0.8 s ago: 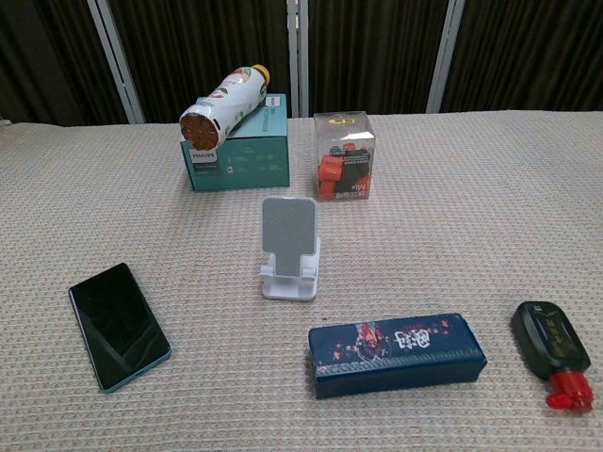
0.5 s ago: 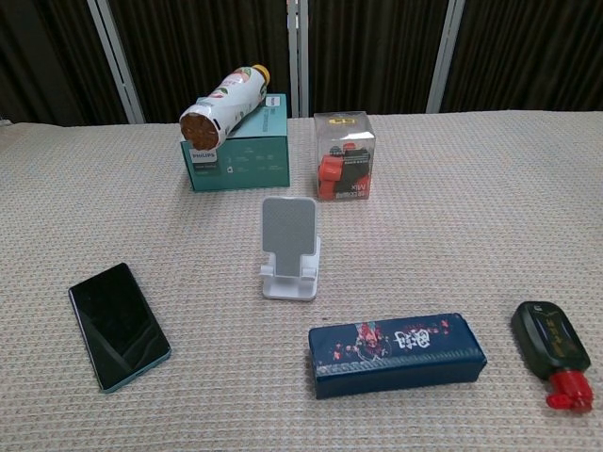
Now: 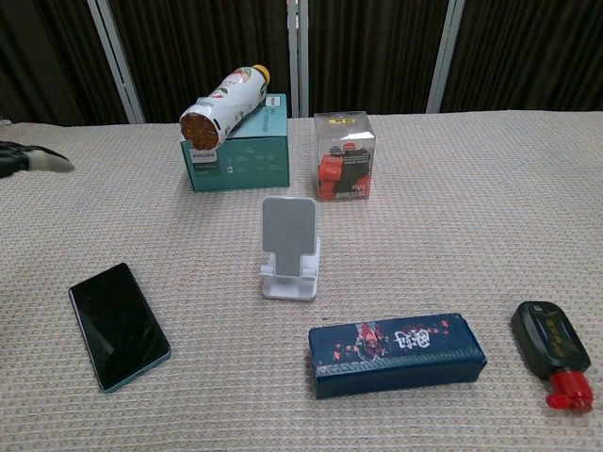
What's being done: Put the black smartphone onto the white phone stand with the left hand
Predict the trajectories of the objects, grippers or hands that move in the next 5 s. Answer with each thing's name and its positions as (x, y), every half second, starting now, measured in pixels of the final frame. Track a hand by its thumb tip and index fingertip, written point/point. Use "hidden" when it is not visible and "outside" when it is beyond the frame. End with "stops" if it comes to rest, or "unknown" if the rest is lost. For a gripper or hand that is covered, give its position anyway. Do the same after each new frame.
black smartphone: (118, 326) (118, 326) (118, 326) (115, 317) (106, 249) (199, 118) (246, 150) (276, 169) (290, 182) (294, 196) (293, 203)
left robot hand: (0, 240)/(74, 168) (80, 334)/(180, 269) (83, 366)/(184, 307) (89, 355)/(159, 311) (91, 292)/(157, 245) (168, 163)/(251, 143) (215, 190)/(285, 187) (244, 208)/(312, 211) (256, 223)/(324, 228) (259, 237)/(326, 243) (254, 242)/(355, 251)

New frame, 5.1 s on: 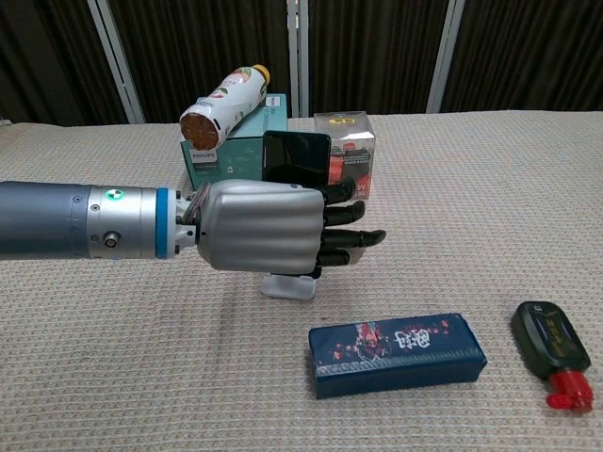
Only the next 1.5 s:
left robot hand: (253, 243)/(362, 252) (235, 223)/(367, 218) (193, 146)/(325, 97) outside

